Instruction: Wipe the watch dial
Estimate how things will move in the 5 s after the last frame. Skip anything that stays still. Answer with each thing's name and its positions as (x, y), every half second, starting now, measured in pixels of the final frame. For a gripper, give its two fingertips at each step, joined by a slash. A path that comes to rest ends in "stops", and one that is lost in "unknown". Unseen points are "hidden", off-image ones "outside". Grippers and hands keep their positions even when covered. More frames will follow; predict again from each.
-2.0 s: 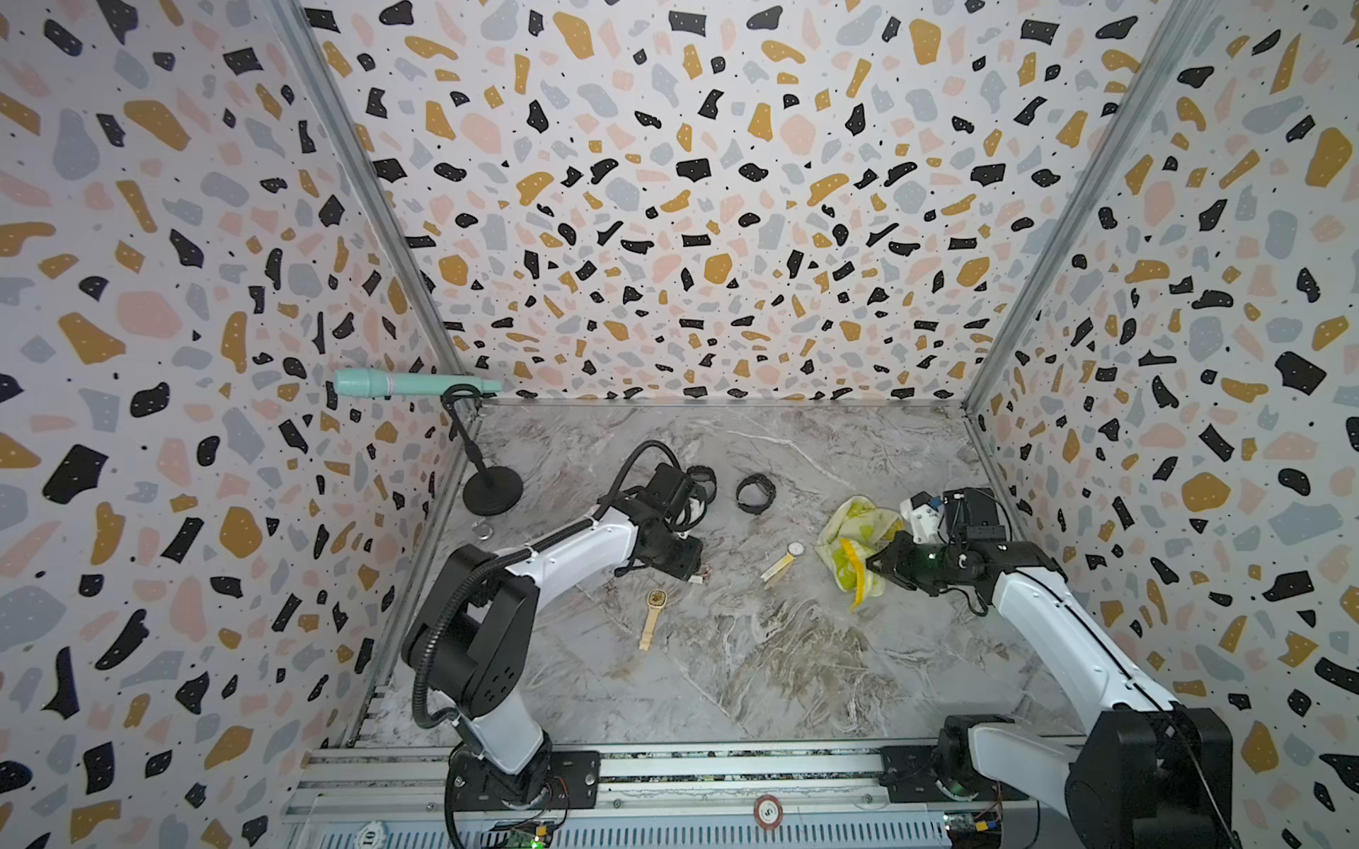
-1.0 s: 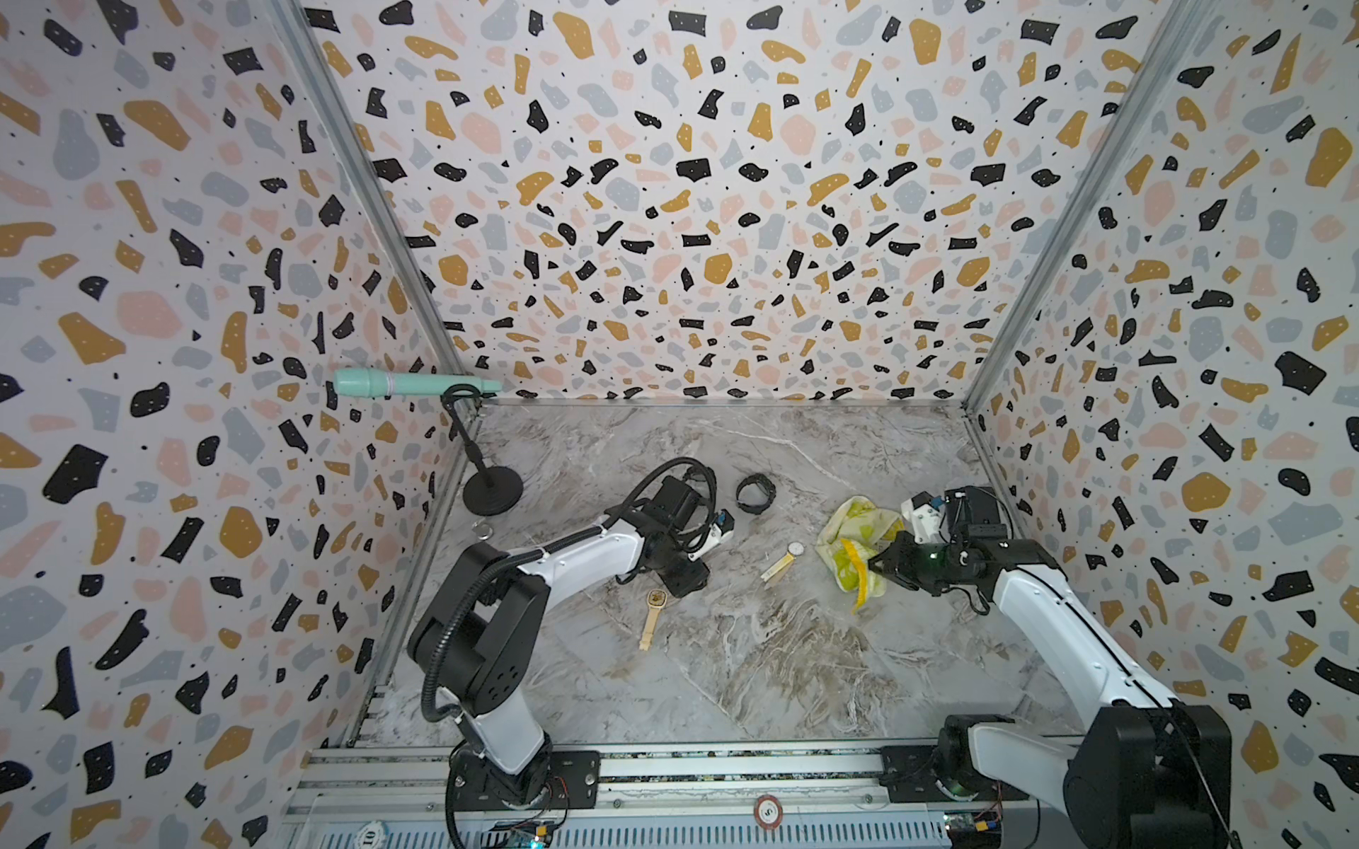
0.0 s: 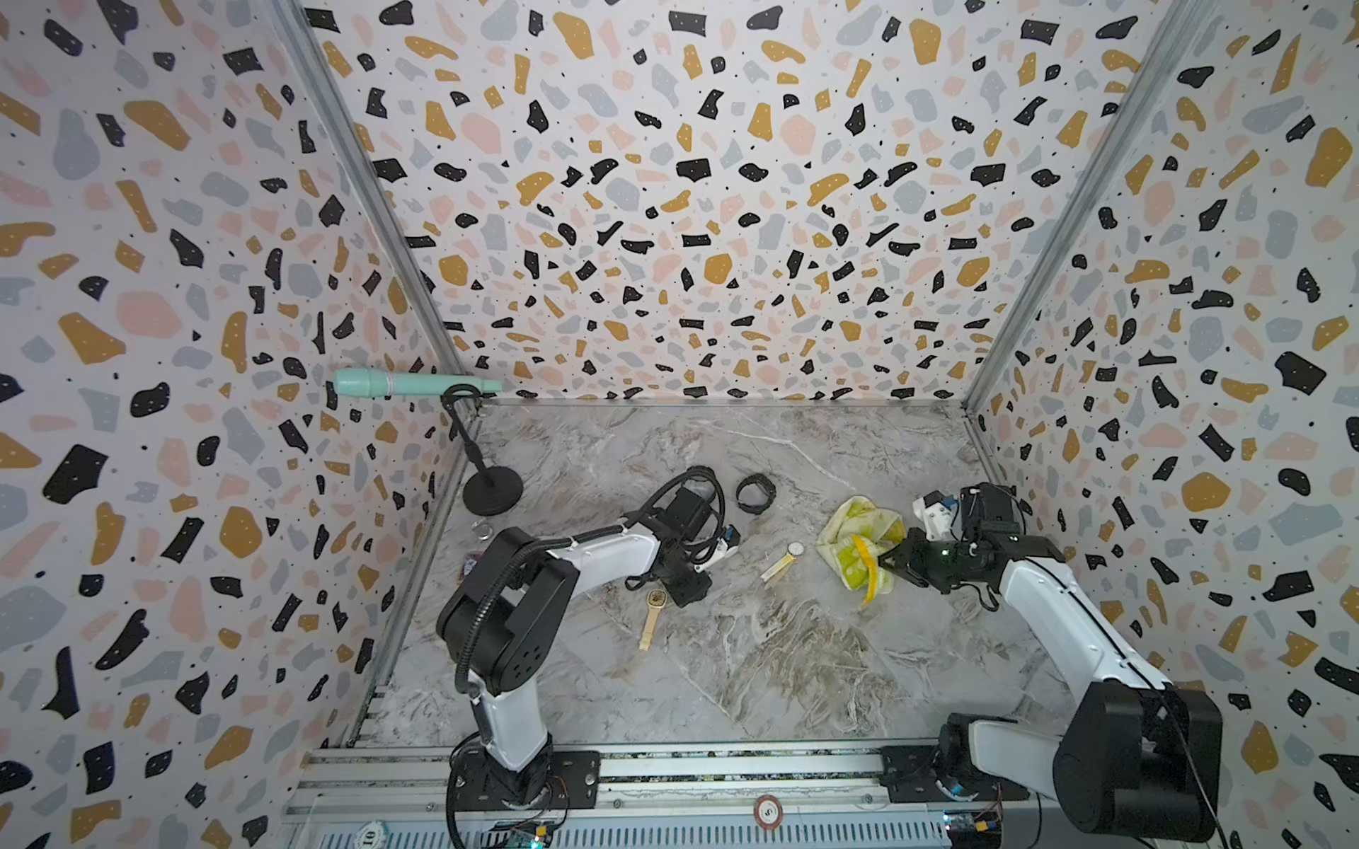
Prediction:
yellow cloth: (862, 545) (864, 545) (866, 547) (868, 548) (871, 546) (872, 535) (854, 534) (838, 542) (836, 541) (849, 530) (837, 535)
small watch with white dial: hidden hidden hidden hidden hidden (782, 505) (811, 533) (806, 531) (805, 527) (812, 519) (826, 516)
left gripper: (688, 594)/(699, 586) (692, 592)/(701, 586) (692, 594)/(699, 587) (693, 595)/(699, 589) (710, 577)/(716, 572) (773, 509)/(779, 517) (802, 533)/(806, 541) (798, 533)/(803, 541) (798, 530)/(803, 538) (806, 523)/(810, 531) (822, 516)/(824, 524)
right gripper: (877, 556)/(877, 565) (883, 556)/(883, 565) (889, 557)/(889, 566) (894, 561)/(894, 569) (896, 559)/(896, 568) (890, 523)/(890, 531) (859, 514)/(859, 523) (834, 518)/(834, 526) (835, 509)/(835, 517) (863, 489)/(863, 497) (845, 503)/(845, 512)

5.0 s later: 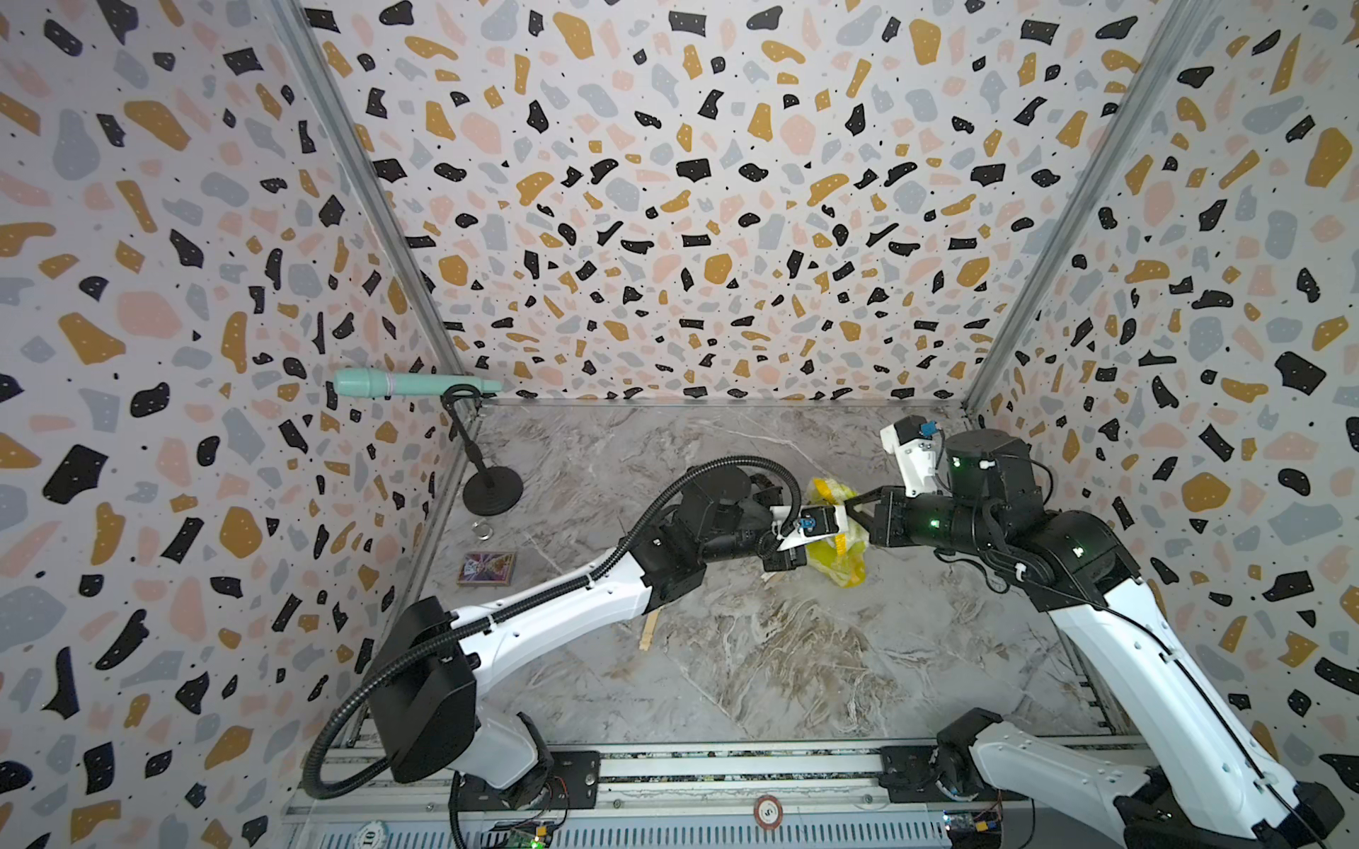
yellow cloth: (837, 535) (840, 556) (865, 542) (854, 542) (843, 554) (849, 567) (872, 544) (866, 557) (860, 569) (858, 578) (871, 572)
left gripper: (822, 516)/(824, 524) (832, 510)/(834, 519) (829, 523)/(831, 531) (833, 533)/(835, 542) (840, 534)/(842, 542) (846, 514)/(848, 520) (853, 524)/(853, 533) (859, 534)/(859, 543) (866, 544)/(866, 552) stops
right gripper: (845, 503)/(845, 512) (865, 521)/(865, 529) (891, 514)/(891, 523) (865, 515)/(865, 523) (853, 519)/(853, 528) (872, 529)/(872, 538) (895, 516)/(895, 525) (888, 519)/(888, 528) (882, 522)/(882, 530) (880, 524)/(880, 532) (896, 522)/(896, 530)

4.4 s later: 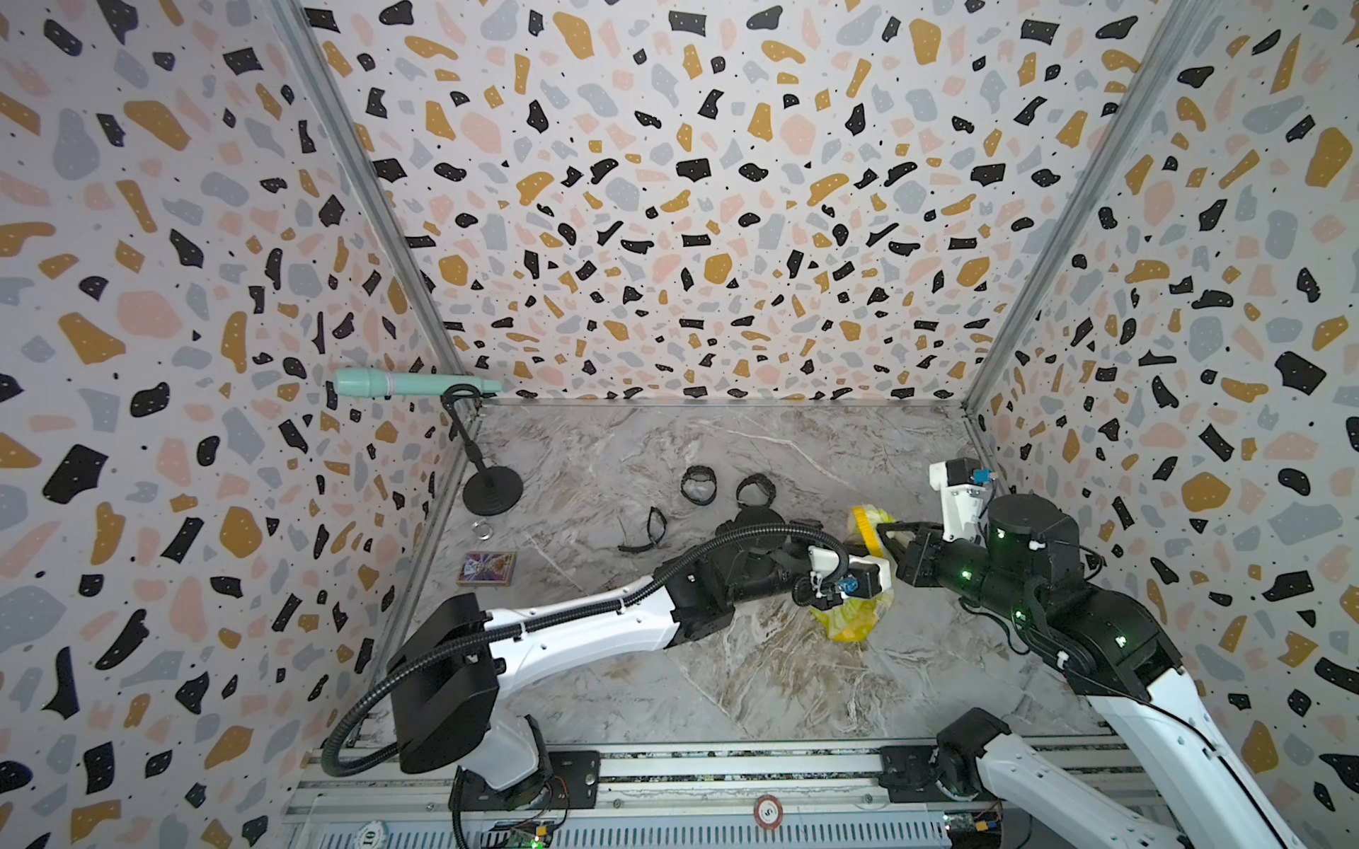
yellow cloth: (856, 579) (869, 573) (881, 567) (890, 562) (874, 556) (853, 558) (844, 561) (846, 569) (862, 562) (869, 550) (862, 550)
small watch with white dial: hidden hidden hidden (856, 522) (854, 525) hidden (845, 503) (840, 485) (837, 482) (843, 497) (851, 509)
left gripper: (871, 552)/(871, 560) (868, 545)/(868, 554) (865, 538)/(865, 547) (862, 533)/(862, 541) (865, 537)/(865, 545) (863, 534)/(863, 543) (852, 517)/(854, 525) (847, 493)/(849, 502) (847, 492)/(849, 501) (852, 507)/(852, 516) (861, 518)/(861, 526)
right gripper: (877, 524)/(877, 533) (893, 522)/(893, 530) (909, 520)/(909, 528) (918, 514)/(918, 523) (892, 500)/(892, 508) (868, 503)/(868, 512) (863, 516)/(863, 524) (876, 523)/(876, 531) (896, 503)/(896, 512) (896, 482)/(896, 490) (885, 485)/(885, 493)

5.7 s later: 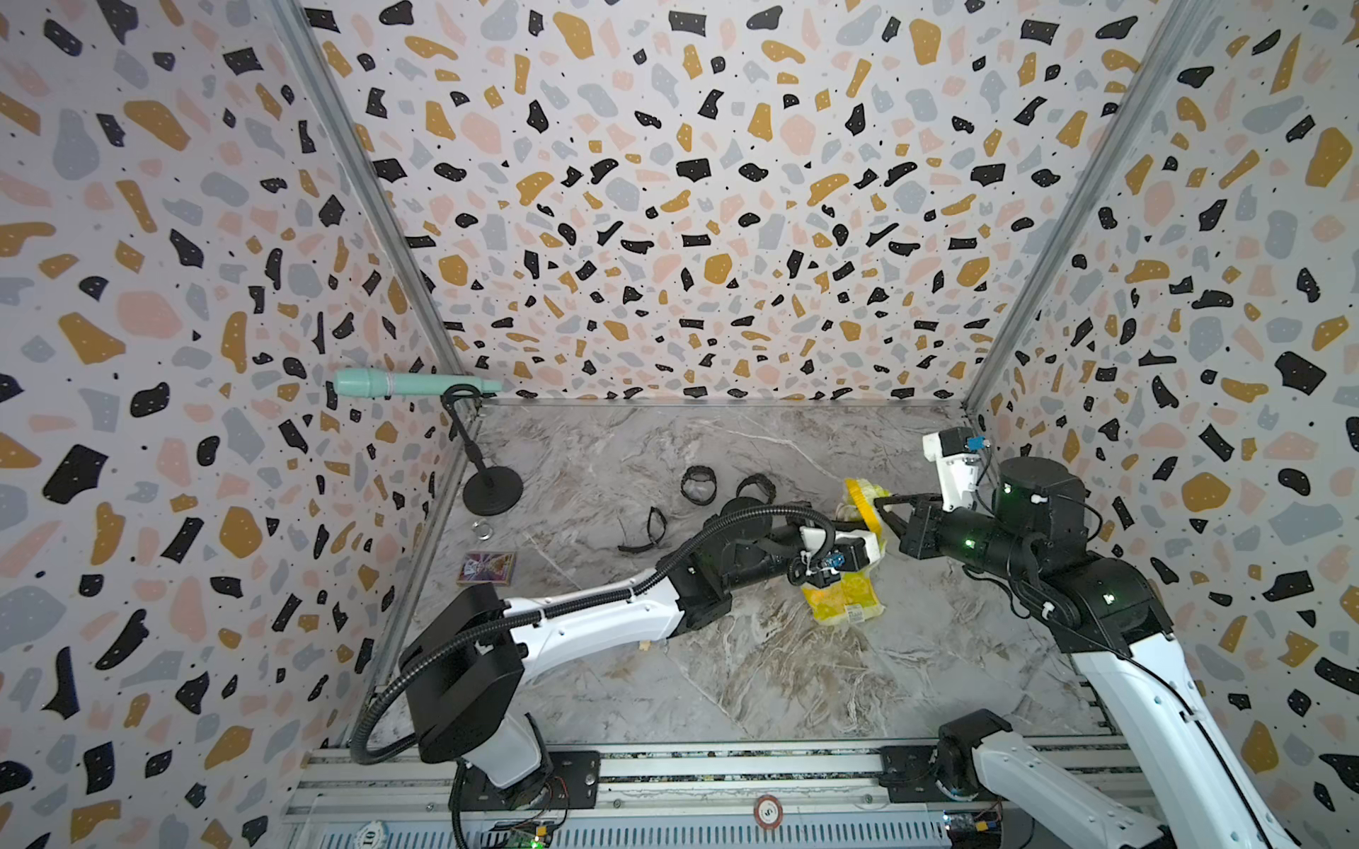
yellow cloth: (849, 560) (852, 567) (854, 573) (869, 565) (875, 539) (891, 493) (891, 505) (890, 520) (881, 525) (869, 529) (865, 536)
small watch with white dial: hidden (860, 514) (852, 495) (818, 503) (752, 501) hidden hidden hidden hidden (735, 558) (735, 558)
left gripper: (866, 522)/(866, 531) (871, 524)/(871, 533) (858, 505)/(860, 514) (828, 514)/(830, 522) (752, 503)/(758, 509) (739, 544)/(747, 548) (735, 555)/(747, 560) (732, 554)/(749, 561) (700, 552)/(720, 560) (656, 571)/(676, 577) (650, 594)/(669, 599)
right gripper: (875, 499)/(875, 507) (886, 514)/(886, 522) (892, 533)/(892, 541) (911, 516)/(911, 524) (911, 461)/(911, 469) (916, 427)/(916, 435) (920, 432)/(920, 440) (925, 445)/(925, 453) (911, 456)/(911, 464) (889, 465)/(889, 474) (884, 483)/(884, 491)

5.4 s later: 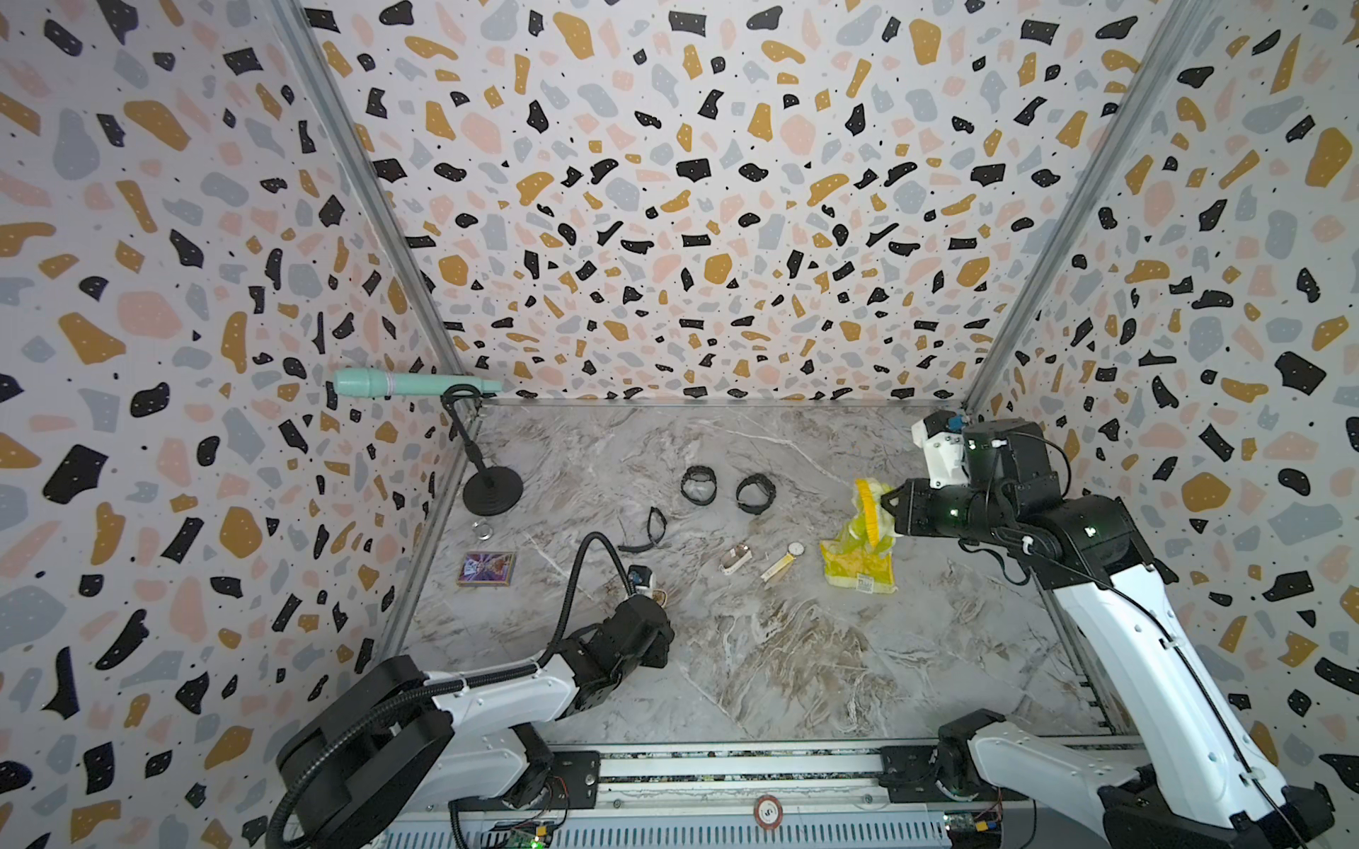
yellow cloth: (862, 541) (856, 554) (843, 586) (831, 606) (822, 609) (815, 608) (825, 607) (826, 608) (824, 609) (827, 607) (834, 605)
gold watch with tan strap: (656, 609) (673, 616) (708, 635) (741, 651) (755, 656) hidden (758, 654) stops
left gripper: (646, 611)/(663, 616) (666, 626)/(675, 630) (697, 647)/(705, 652) (727, 660)/(734, 666) (741, 664)/(747, 671) stops
right gripper: (879, 497)/(879, 505) (870, 530)/(870, 538) (846, 599)/(846, 607) (810, 639)/(811, 647) (776, 641)/(778, 649) (760, 643)/(762, 652) (784, 640)/(785, 648) (787, 640)/(789, 648) (782, 640)/(784, 648) (791, 635)/(791, 643) (808, 631)/(808, 639)

